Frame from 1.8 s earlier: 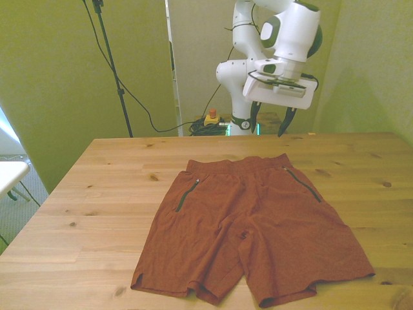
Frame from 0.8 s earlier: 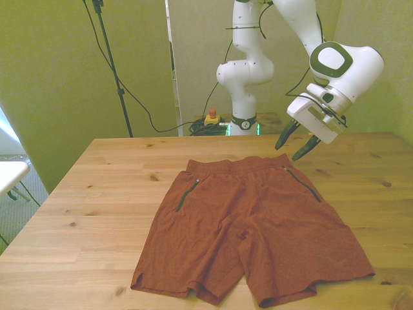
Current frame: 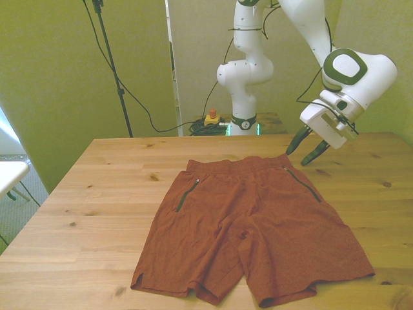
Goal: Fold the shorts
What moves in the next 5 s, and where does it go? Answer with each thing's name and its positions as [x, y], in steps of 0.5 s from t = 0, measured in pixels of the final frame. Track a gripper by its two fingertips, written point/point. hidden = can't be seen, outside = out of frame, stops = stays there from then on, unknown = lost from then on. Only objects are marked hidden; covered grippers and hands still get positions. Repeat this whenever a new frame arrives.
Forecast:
rust-orange shorts: [248, 231] [248, 231] [248, 231] [248, 231] [248, 231] [249, 231] [249, 227] [243, 219] [236, 219] [229, 222] [226, 223]
gripper: [290, 152]/[303, 162] [284, 151]/[297, 161] [278, 151]/[292, 162] [276, 155]/[284, 162] [279, 159]/[282, 162] [281, 158]/[281, 158] [276, 139]/[276, 139] [254, 123]/[254, 123] [215, 126]/[215, 126] [200, 145]/[200, 145] [180, 143]/[187, 145]

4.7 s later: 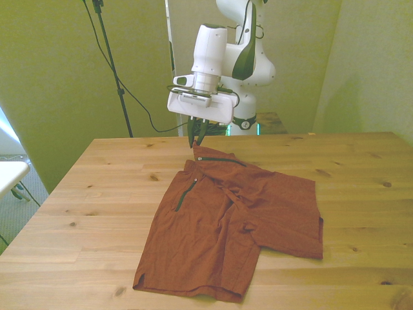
gripper: [195, 147]/[195, 147] [171, 137]/[182, 140] [229, 119]/[250, 131] [278, 157]/[292, 169] [303, 151]/[312, 164] [298, 162]/[306, 173] [290, 177]/[299, 187] [295, 180]/[305, 190] [302, 187]/[308, 193] [307, 193]/[309, 194] [305, 188]/[305, 188]

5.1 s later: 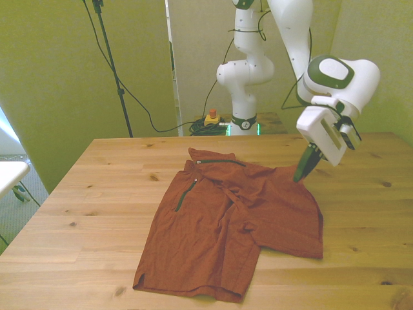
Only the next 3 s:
rust-orange shorts: [226, 223] [212, 227] [206, 230] [202, 232] stops
gripper: [300, 181]/[300, 181] [243, 162]/[243, 162] [197, 165]/[197, 165] [162, 173]/[162, 173] [148, 193]/[149, 194] [152, 188]/[166, 198] [238, 144]/[264, 149]

